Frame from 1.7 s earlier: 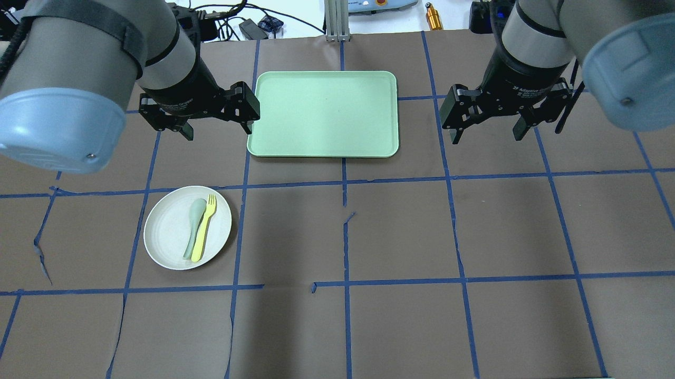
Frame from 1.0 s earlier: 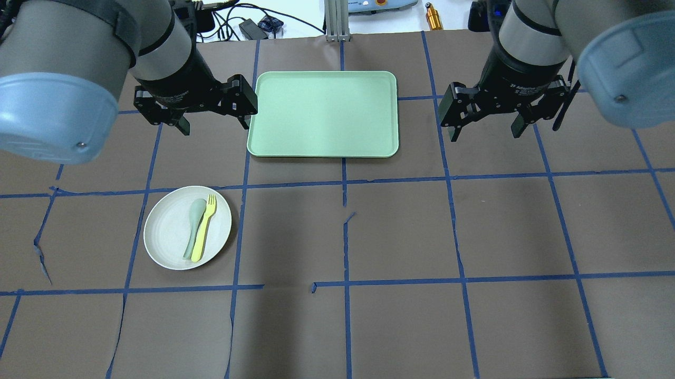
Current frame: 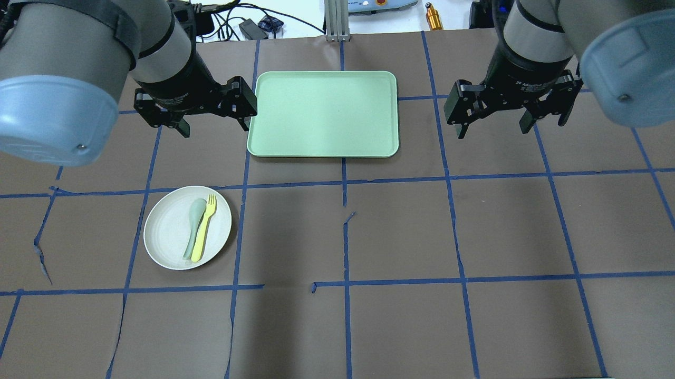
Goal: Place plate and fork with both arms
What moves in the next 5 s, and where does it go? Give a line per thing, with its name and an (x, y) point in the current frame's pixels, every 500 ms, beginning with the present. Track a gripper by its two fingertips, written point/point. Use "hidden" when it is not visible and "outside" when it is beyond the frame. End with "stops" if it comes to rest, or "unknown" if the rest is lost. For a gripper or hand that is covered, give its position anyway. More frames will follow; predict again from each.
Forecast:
white round plate: (188, 227) (188, 227) (188, 227) (188, 227) (188, 227) (188, 228) (189, 228) (209, 194) (239, 141) (294, 107) (308, 108)
yellow plastic fork: (204, 228) (204, 228) (204, 228) (204, 228) (204, 228) (204, 229) (204, 230) (223, 197) (254, 144) (306, 111) (319, 111)
pale green spoon: (195, 225) (195, 225) (195, 225) (195, 225) (195, 225) (195, 226) (195, 228) (214, 196) (242, 145) (295, 112) (309, 112)
robot's left gripper: (190, 132)/(244, 125) (188, 132)/(242, 125) (156, 141)/(208, 134) (92, 187)/(135, 182) (110, 226)/(146, 222) (132, 240)/(155, 236) (146, 239)/(150, 237) (155, 210)/(157, 210) (194, 153)/(195, 152) (253, 115)/(254, 115) (273, 116)/(274, 116)

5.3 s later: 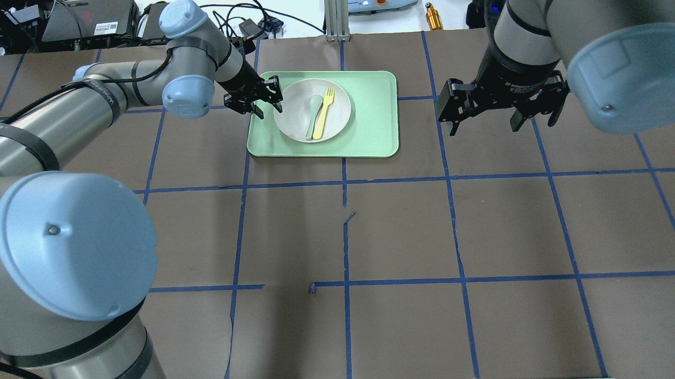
robot's left gripper: (262, 115)/(277, 109) (212, 116)/(251, 106) (187, 141)/(239, 134) (188, 169)/(243, 163) stops
robot's right gripper: (453, 130)/(511, 127) (454, 130)/(511, 127) (453, 131)/(511, 127) (429, 118)/(483, 115) (356, 84)/(398, 86) (324, 98)/(358, 102) (317, 116)/(346, 119) (318, 114)/(335, 117) (318, 117)/(333, 119) stops

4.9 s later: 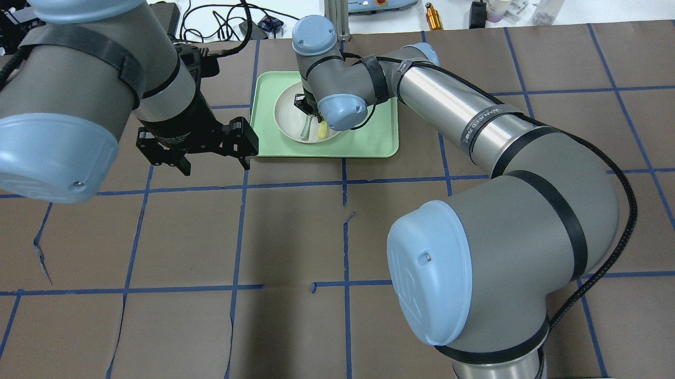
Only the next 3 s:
yellow plastic fork: (324, 111) (337, 98) (368, 110) (369, 119) stops
robot's right gripper: (323, 119)/(330, 119) (338, 101)/(346, 101) (366, 118)/(373, 117) (365, 120)/(381, 117) (387, 101)/(428, 95) (436, 108)/(490, 99) (445, 127)/(502, 118)

